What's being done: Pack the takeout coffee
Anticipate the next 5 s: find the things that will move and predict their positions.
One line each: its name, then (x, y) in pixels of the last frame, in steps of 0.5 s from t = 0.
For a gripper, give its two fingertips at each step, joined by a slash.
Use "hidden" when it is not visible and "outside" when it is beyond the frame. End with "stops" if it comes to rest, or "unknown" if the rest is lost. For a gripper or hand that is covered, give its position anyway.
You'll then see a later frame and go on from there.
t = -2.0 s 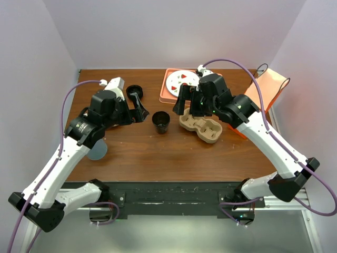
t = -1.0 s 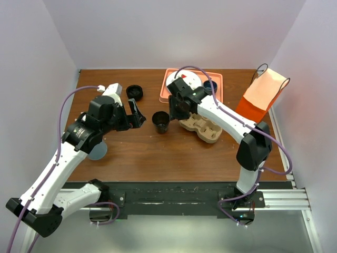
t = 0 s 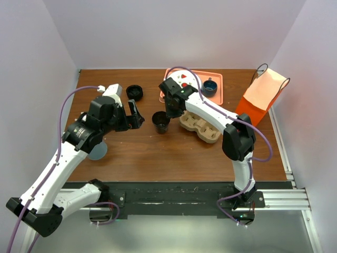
black paper coffee cup: (161, 122) (161, 122) (161, 122) (161, 123) (161, 123) (162, 123) (161, 122) (170, 127) (171, 131) (172, 134) (172, 136)
robot's left gripper: (125, 121)/(143, 119) (125, 121)/(143, 119) (125, 121)/(143, 119) (125, 121)/(143, 119) (125, 121)/(143, 119) (125, 121)/(143, 119) (125, 125)/(142, 123) (129, 128)/(145, 127) (143, 129)/(155, 131) (155, 130)/(163, 132) (160, 130)/(163, 131)
robot's right gripper: (170, 117)/(173, 117) (170, 117)/(172, 117) (169, 117)/(171, 116) (169, 118)/(171, 118) (170, 116)/(171, 116) (170, 116)/(171, 116) (170, 116)/(170, 116) (172, 121)/(172, 121) (172, 123)/(172, 123) (172, 123)/(172, 123) (174, 126)/(174, 126)

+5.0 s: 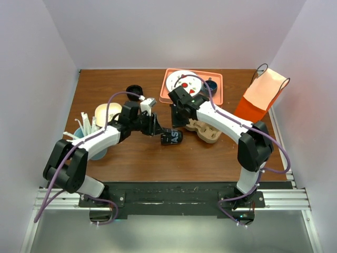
black paper coffee cup: (172, 137) (172, 142) (173, 149) (176, 156) (179, 163) (180, 166) (179, 162) (175, 156) (174, 152) (172, 149) (171, 146)
robot's left gripper: (160, 130)/(164, 131) (161, 134)/(164, 134) (159, 138)/(162, 138) (155, 142)/(161, 142) (159, 152)/(165, 153) (157, 155)/(163, 155) (163, 162)/(168, 162) (169, 159)/(173, 159) (172, 155)/(172, 155) (172, 154)/(172, 154) (169, 149)/(169, 149)
robot's right gripper: (174, 127)/(174, 127) (176, 131)/(176, 131) (179, 137)/(179, 137) (184, 138)/(190, 138) (192, 166)/(197, 166) (185, 172)/(190, 172) (182, 167)/(187, 167) (179, 165)/(185, 165) (179, 163)/(185, 163) (177, 160)/(182, 160) (170, 145)/(176, 146)

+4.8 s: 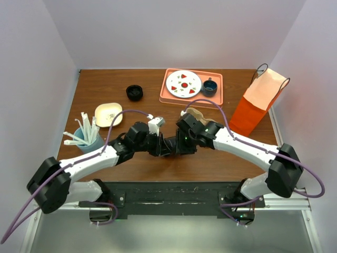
black paper coffee cup: (171, 146) (171, 146) (171, 145) (171, 147) (172, 150) (170, 148) (168, 143) (168, 141) (168, 142) (168, 141) (166, 137)
robot's left gripper: (170, 151)/(170, 151) (169, 149)/(169, 149) (168, 150)/(168, 150) (168, 153)/(168, 153) (163, 157)/(165, 158) (165, 154)/(165, 154) (166, 150)/(166, 150) stops
robot's right gripper: (175, 153)/(180, 153) (169, 143)/(174, 143) (170, 143)/(174, 143) (172, 143)/(177, 143) (173, 144)/(178, 144) (174, 144)/(178, 144) (170, 141)/(174, 140) (163, 140)/(168, 139) (164, 140)/(167, 140) (165, 140)/(167, 140) (173, 146)/(176, 146)

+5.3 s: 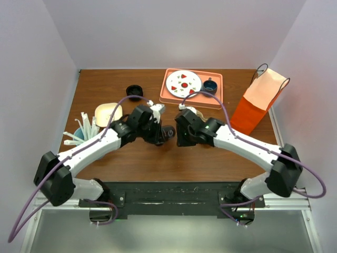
black paper coffee cup: (164, 134) (151, 126) (147, 130) (148, 134) (148, 139) (150, 153) (143, 160) (134, 161) (120, 162) (112, 157) (110, 156)
robot's left gripper: (164, 140)/(164, 140) (154, 132)/(154, 132) (151, 136)/(151, 136) (152, 139)/(152, 139) (154, 137)/(156, 138) (152, 124)/(156, 126) (132, 131)/(140, 132) (130, 144)/(138, 144) (129, 148)/(137, 148) (124, 128)/(133, 126) (105, 152)/(115, 146)
robot's right gripper: (178, 143)/(183, 143) (184, 136)/(192, 136) (185, 135)/(193, 135) (185, 136)/(193, 135) (186, 135)/(194, 134) (185, 134)/(193, 133) (158, 157)/(166, 156) (144, 169)/(152, 159) (123, 171)/(133, 160) (135, 163)/(146, 154) (155, 161)/(168, 154)

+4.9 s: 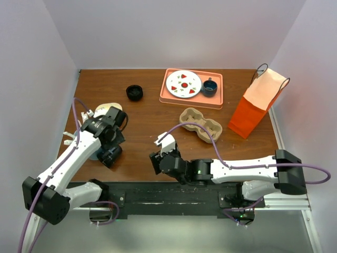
black paper coffee cup: (110, 156) (110, 156) (108, 153) (111, 147) (137, 145) (146, 139) (146, 144) (148, 144) (148, 145) (148, 170) (148, 185)
blue cup of wrapped straws: (90, 142) (90, 142) (87, 140) (83, 140) stops
robot's left gripper: (109, 147)/(118, 142) (102, 164)/(111, 156) (111, 159)/(112, 158) (118, 148)/(118, 148) (142, 150)/(142, 150) (152, 145)/(152, 145) (152, 146)/(154, 147) (151, 131)/(156, 133) (135, 129)/(141, 128) (133, 135)/(140, 136) (132, 136)/(141, 137)
robot's right gripper: (152, 160)/(165, 152) (161, 161)/(174, 154) (169, 159)/(182, 154) (168, 156)/(182, 150) (172, 142)/(187, 137) (183, 135)/(197, 131) (184, 136)/(199, 132) (181, 137)/(195, 133) (162, 137)/(173, 138) (152, 144)/(158, 146) (156, 173)/(164, 170)

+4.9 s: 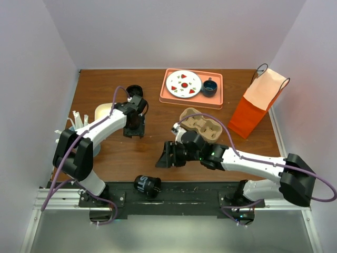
black paper coffee cup: (148, 186) (148, 184) (148, 182) (150, 179) (152, 173) (156, 163) (160, 156) stops
robot's left gripper: (132, 137)/(140, 137) (131, 135)/(140, 136) (131, 136)/(140, 137) (131, 137)/(140, 137) (136, 137)/(144, 138) (153, 144)/(157, 143) (153, 141)/(157, 141) (154, 144)/(157, 144) (154, 145)/(156, 144) (154, 147)/(156, 147) (154, 149)/(156, 149)
robot's right gripper: (156, 166)/(165, 165) (153, 181)/(160, 179) (153, 178)/(154, 178) (152, 177)/(152, 177) (149, 171)/(149, 171) (156, 158)/(156, 158) stops

